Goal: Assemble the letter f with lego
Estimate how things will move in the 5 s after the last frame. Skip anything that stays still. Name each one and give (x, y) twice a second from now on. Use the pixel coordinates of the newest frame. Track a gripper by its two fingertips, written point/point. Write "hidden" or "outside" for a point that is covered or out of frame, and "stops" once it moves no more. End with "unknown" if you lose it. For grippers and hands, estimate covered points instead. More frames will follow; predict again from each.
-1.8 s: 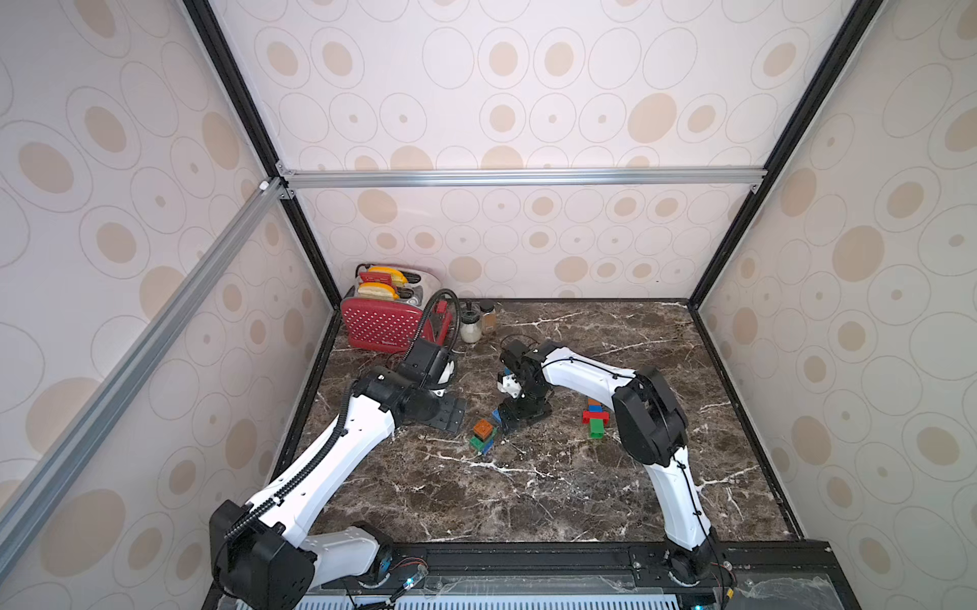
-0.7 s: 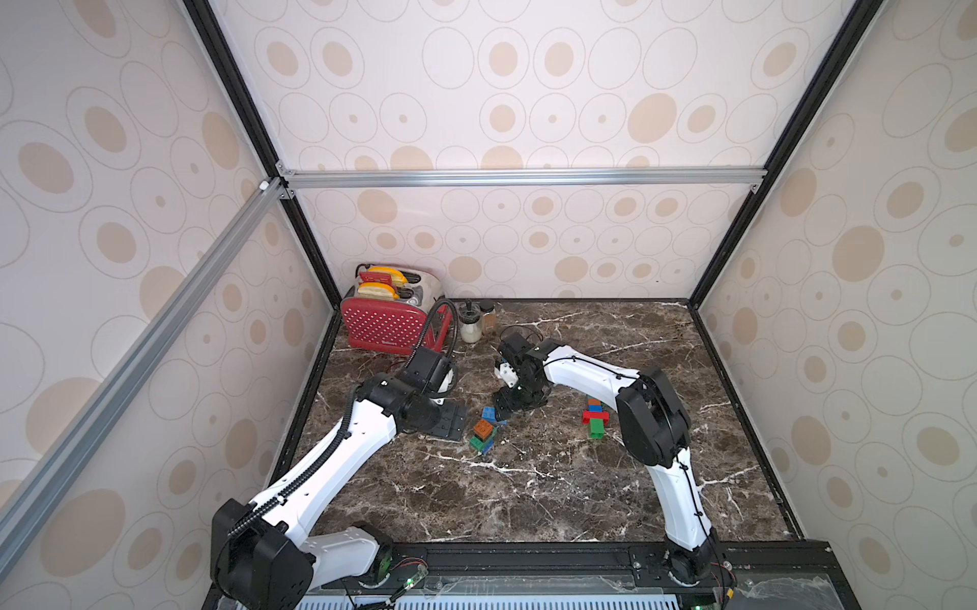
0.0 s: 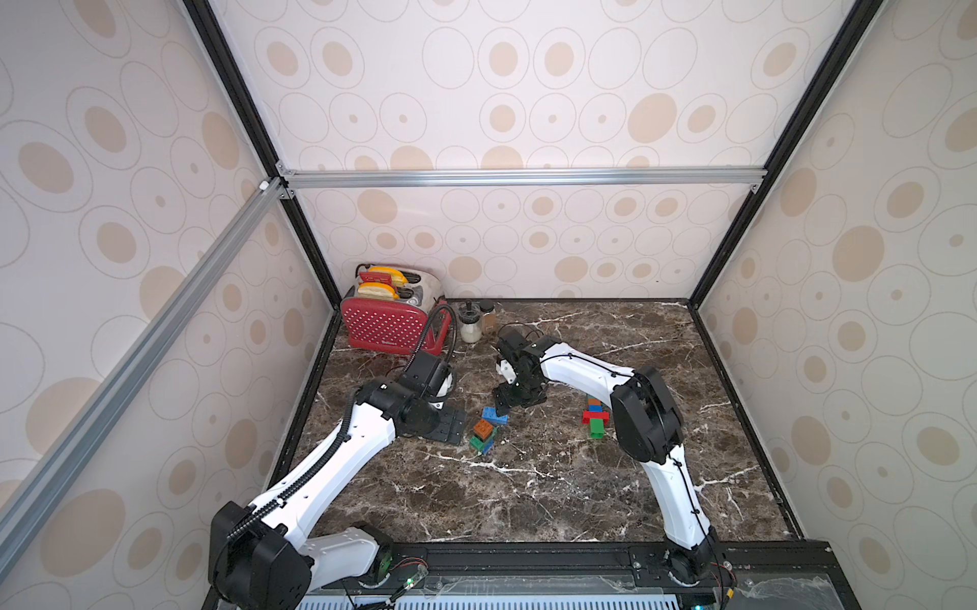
light blue lego brick: (495, 416) (501, 415) (522, 407) (524, 409) (524, 409) (524, 410) (524, 412) (528, 400) (503, 419) (490, 425) (486, 426)
robot's left gripper: (423, 425)/(461, 431) (424, 425)/(463, 430) (430, 425)/(467, 429) (432, 429)/(469, 431) (431, 432)/(469, 433) (433, 433)/(469, 435) (438, 442)/(473, 441) (451, 454)/(470, 440) (459, 456)/(469, 445) stops
robot's right gripper: (498, 413)/(524, 408) (508, 410)/(534, 403) (525, 404)/(552, 398) (507, 406)/(537, 403) (508, 407)/(536, 405) (510, 408)/(536, 408) (512, 411)/(534, 409) (517, 401)/(539, 395) (498, 424)/(518, 412) (482, 433)/(501, 419) (477, 428)/(496, 414)

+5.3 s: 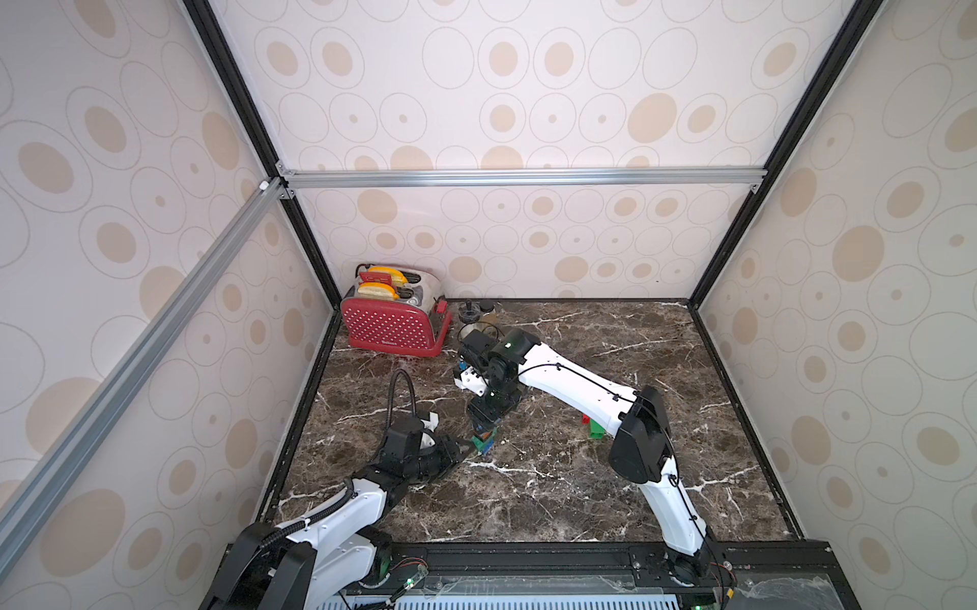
robot's left gripper: (466, 455)/(474, 447) (466, 456)/(474, 447) (465, 455)/(473, 447) (460, 445)/(467, 437) (442, 453)/(451, 445) (437, 458)/(452, 446) (436, 456)/(452, 444) (436, 457)/(453, 445) (439, 456)/(455, 444) (463, 443)/(475, 434) (472, 436)/(481, 427)

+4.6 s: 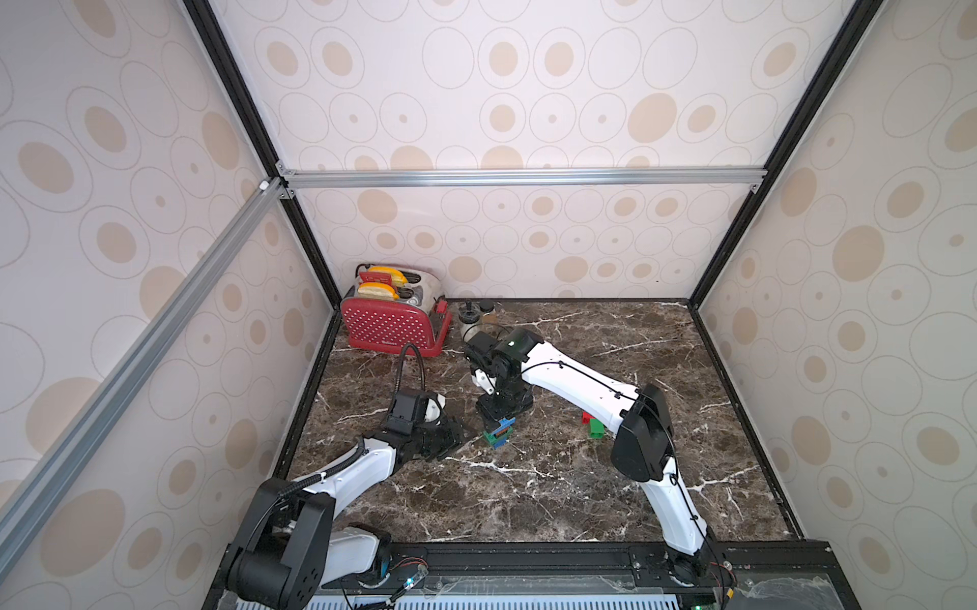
robot's left gripper: (465, 443)/(476, 434) (473, 435)/(483, 426) (478, 440)/(487, 431) (481, 440)/(489, 432) (482, 440)/(490, 432) (482, 439)/(490, 431) (483, 438)/(490, 431) (484, 436)/(490, 431) (486, 434)/(490, 430) (480, 443)/(485, 438) (479, 444)/(488, 436)

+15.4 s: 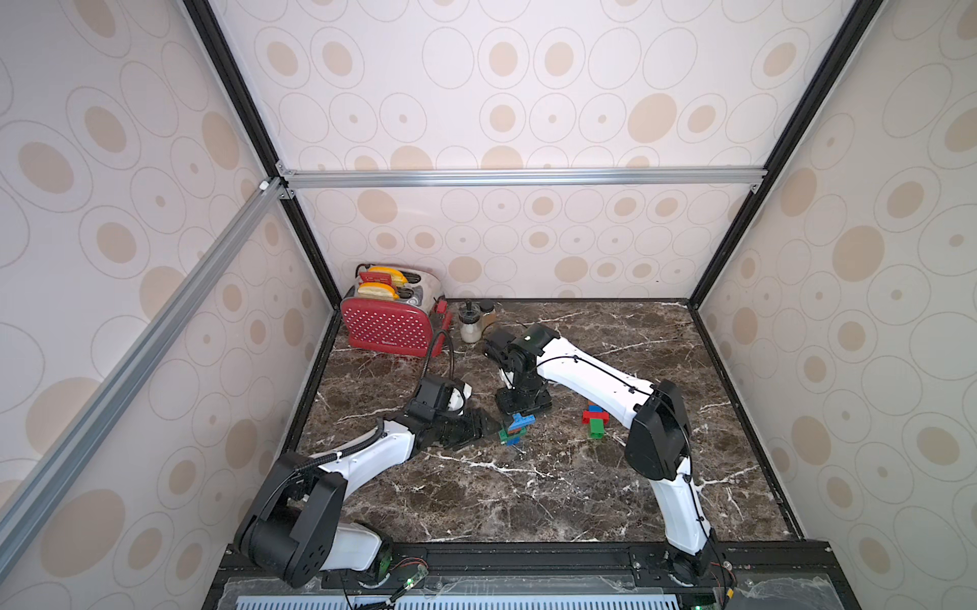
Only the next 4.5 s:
robot's left gripper: (482, 436)/(499, 427) (463, 438)/(482, 430) (465, 431)/(485, 430) (488, 432)/(507, 445) (497, 428)/(512, 447) (498, 426)/(512, 444) stops

